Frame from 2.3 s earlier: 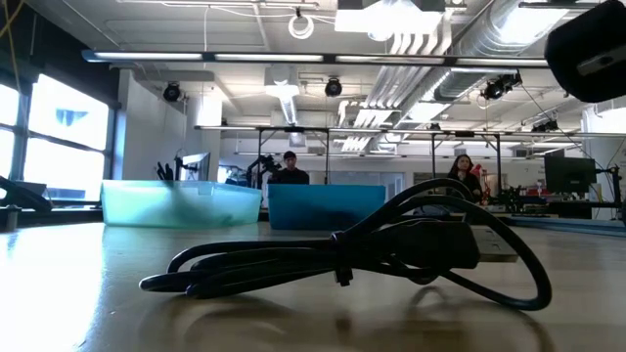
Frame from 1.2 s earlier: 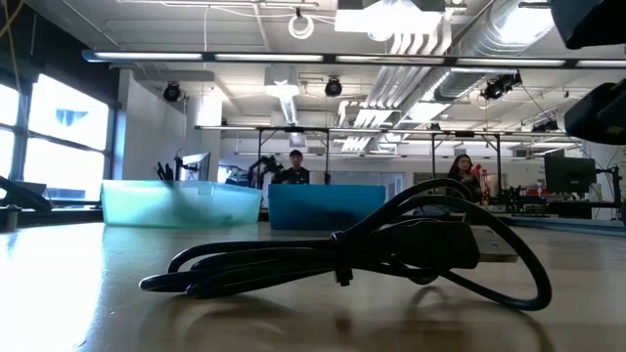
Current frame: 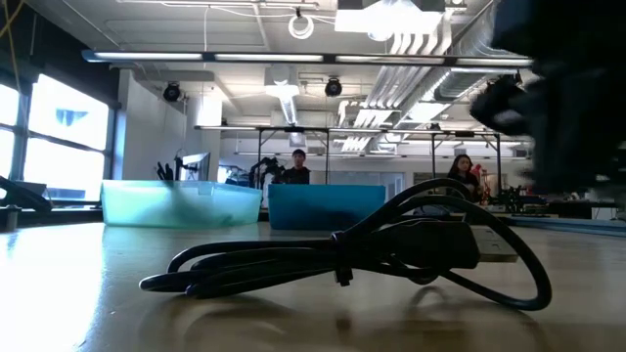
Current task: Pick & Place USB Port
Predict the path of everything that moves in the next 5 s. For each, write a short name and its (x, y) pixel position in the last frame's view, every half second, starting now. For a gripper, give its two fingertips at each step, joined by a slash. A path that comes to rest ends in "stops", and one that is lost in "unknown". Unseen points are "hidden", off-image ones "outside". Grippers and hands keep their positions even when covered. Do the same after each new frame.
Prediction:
black looped USB cable: hidden (346, 74) (321, 114) (299, 160) (293, 178) stops
black bundled USB cable: (352, 251) (352, 251) (352, 251) (352, 251) (352, 251) (352, 251) (352, 251) (352, 251) (352, 255) (340, 169) (324, 59)
robot's right gripper: (553, 201)/(550, 201) (350, 93)/(350, 93) (324, 125)/(324, 125) (307, 139)/(310, 142) (352, 29)/(335, 53) outside/(383, 1) (415, 126)/(363, 139) (441, 151)/(365, 172) (467, 243)/(371, 268) (412, 235)/(402, 238) (361, 55)/(359, 55)

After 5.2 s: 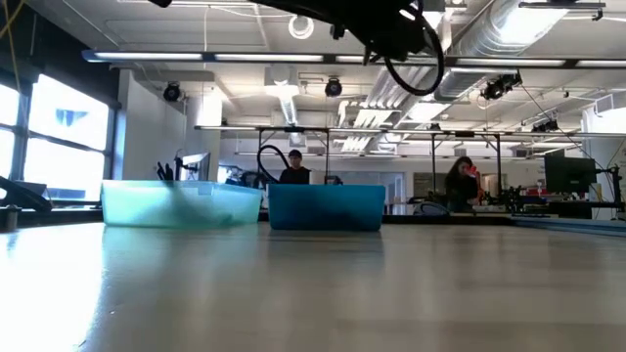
black bundled USB cable: (318, 16) (290, 48) (262, 13) (261, 16) (259, 19) (259, 21) (262, 18) (265, 18) (231, 49) (208, 86) (190, 119)
robot's left gripper: outside/(171, 4) outside outside (264, 25)/(233, 39) (260, 29)/(241, 41) (259, 37)/(233, 54) (248, 45)/(246, 47) (246, 46)/(246, 47) (216, 62)/(215, 63) (196, 83)/(195, 84) (176, 122)/(176, 122)
robot's right gripper: (366, 20)/(364, 21) (324, 45)/(322, 45) (285, 22)/(284, 22) (285, 15)/(284, 15) (287, 16)/(286, 16) (287, 5)/(286, 5) outside/(282, 0) (285, 2)/(279, 5) (346, 53)/(335, 40) (393, 64)/(388, 46) (402, 71)/(395, 56)

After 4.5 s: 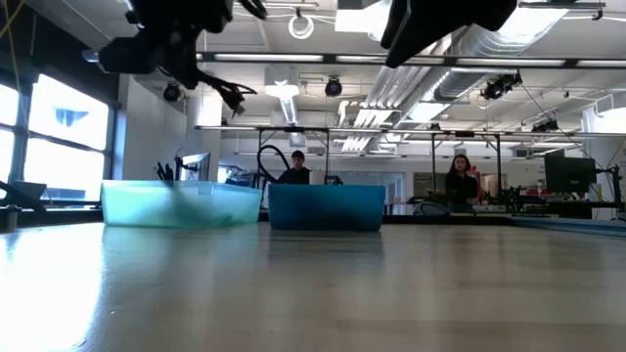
black bundled USB cable: (208, 86) (190, 119) (209, 132) (199, 209) stops
robot's left gripper: (196, 83)/(195, 84) (176, 122)/(176, 122) (198, 134)/(197, 136) (197, 128)/(194, 135) (194, 37)/(187, 42) outside (101, 16)/(82, 8) (154, 50)/(140, 44) (145, 58)/(145, 58) (135, 62)/(135, 62) (131, 59)/(131, 59)
robot's right gripper: (393, 64)/(388, 46) (402, 71)/(395, 56) (405, 74)/(398, 59) (387, 57)/(384, 38) outside outside outside outside (456, 39)/(456, 39) (450, 68)/(450, 68) (457, 92)/(457, 92)

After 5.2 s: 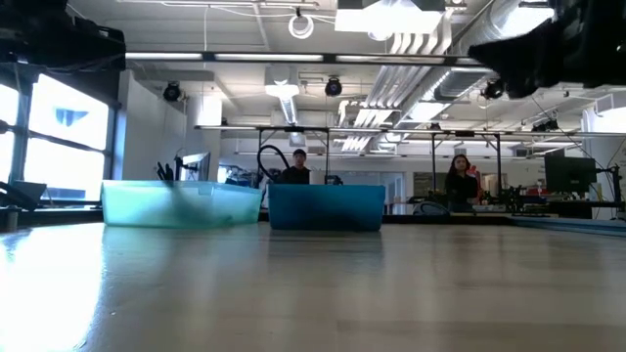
robot's left gripper: (122, 51)/(122, 51) (119, 47)/(119, 47) (126, 52)/(126, 52) (132, 59)/(132, 59) (143, 88)/(143, 88) (144, 103)/(144, 103) stops
robot's right gripper: (465, 60)/(464, 60) (498, 19)/(498, 19) (512, 26)/(512, 26) (497, 50)/(497, 50) (491, 70)/(491, 70) stops

